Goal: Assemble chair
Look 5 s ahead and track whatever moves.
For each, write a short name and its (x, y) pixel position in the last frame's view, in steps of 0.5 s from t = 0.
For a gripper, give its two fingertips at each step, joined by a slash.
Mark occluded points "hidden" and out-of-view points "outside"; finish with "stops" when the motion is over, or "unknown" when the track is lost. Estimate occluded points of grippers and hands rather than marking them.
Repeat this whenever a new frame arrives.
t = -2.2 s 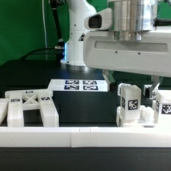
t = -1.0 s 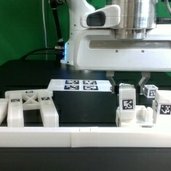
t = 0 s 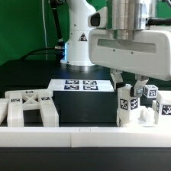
white chair leg: (128, 105) (131, 106) (132, 107) (132, 107) (132, 107) (132, 107) (131, 108) (131, 108) (131, 108) (132, 108) (133, 109)
gripper: (122, 92)/(134, 95) (128, 93)/(134, 96) (124, 91)/(138, 99) (120, 92)/(148, 98) (116, 95)/(150, 98) (114, 96)/(148, 98) (123, 97)/(138, 98) (124, 96)/(138, 99) (130, 97)/(138, 101) (132, 97)/(136, 101) (124, 95)/(141, 103)

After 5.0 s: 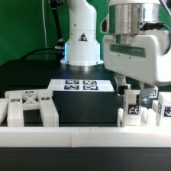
gripper: (124, 95)/(141, 103) (117, 96)/(147, 102) (114, 98)/(148, 101) (120, 98)/(141, 100) (123, 98)/(138, 100) (127, 98)/(137, 101) (129, 98)/(135, 102) (126, 97)/(138, 104) (115, 97)/(145, 103) (112, 98)/(146, 101) (115, 99)/(143, 101)

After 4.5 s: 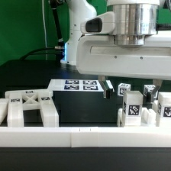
white chair leg: (132, 110) (130, 110) (128, 110) (128, 110) (131, 110) (133, 111) (133, 111) (133, 111) (133, 111) (133, 111) (129, 110)
white chair seat with attached leg: (147, 121) (147, 121) (146, 121) (146, 121) (147, 121) (148, 122) (148, 122) (148, 122) (148, 122) (148, 122) (143, 121)
gripper: (112, 98)/(146, 101) (115, 99)/(143, 101) (121, 99)/(137, 101) (124, 99)/(137, 102) (131, 99)/(138, 103) (129, 97)/(141, 106) (118, 97)/(146, 105) (113, 99)/(147, 103) (113, 100)/(148, 102) (113, 101)/(146, 102) (122, 101)/(137, 102)

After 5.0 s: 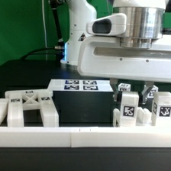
white chair seat with attached leg: (143, 121) (145, 121) (147, 121) (147, 121) (146, 121) stops
gripper: (122, 101)/(137, 102) (124, 100)/(139, 103) (129, 100)/(139, 104) (133, 100)/(138, 104) (132, 99)/(133, 104) (130, 97)/(133, 105) (128, 90)/(137, 100) (130, 90)/(140, 99) (127, 87)/(143, 96) (122, 88)/(146, 96) (114, 89)/(146, 94)

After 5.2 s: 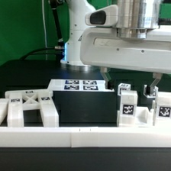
white chair leg: (128, 110) (128, 110) (128, 110) (128, 110) (128, 110) (129, 109) (129, 108) (126, 95) (123, 87) (119, 87) (115, 91)
white chair seat with attached leg: (145, 121) (145, 121) (145, 121) (145, 121) (145, 121) (144, 120) (144, 120) (141, 109) (138, 101) (134, 98) (131, 94)
gripper: (113, 89)/(146, 94) (113, 90)/(146, 92) (112, 97)/(143, 99) (112, 105)/(143, 107) (109, 115)/(139, 118) (111, 119)/(135, 121) (115, 119)/(131, 120) (114, 108)/(130, 109) (109, 95)/(125, 96) (109, 88)/(124, 89) (105, 82)/(120, 83)

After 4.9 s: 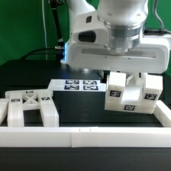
white chair leg: (115, 90) (112, 99) (109, 109) (106, 115) (104, 115) stops
white chair seat with attached leg: (131, 94) (128, 95) (124, 97) (121, 98) (119, 98) stops
gripper: (106, 82)/(122, 83) (101, 81)/(115, 82) (93, 82)/(117, 85) (88, 83)/(117, 87) (80, 85)/(109, 89) (78, 87)/(107, 90) (78, 88)/(109, 91) (80, 88)/(112, 91) (57, 92)/(88, 90) (53, 92)/(84, 90) (33, 97)/(64, 93)

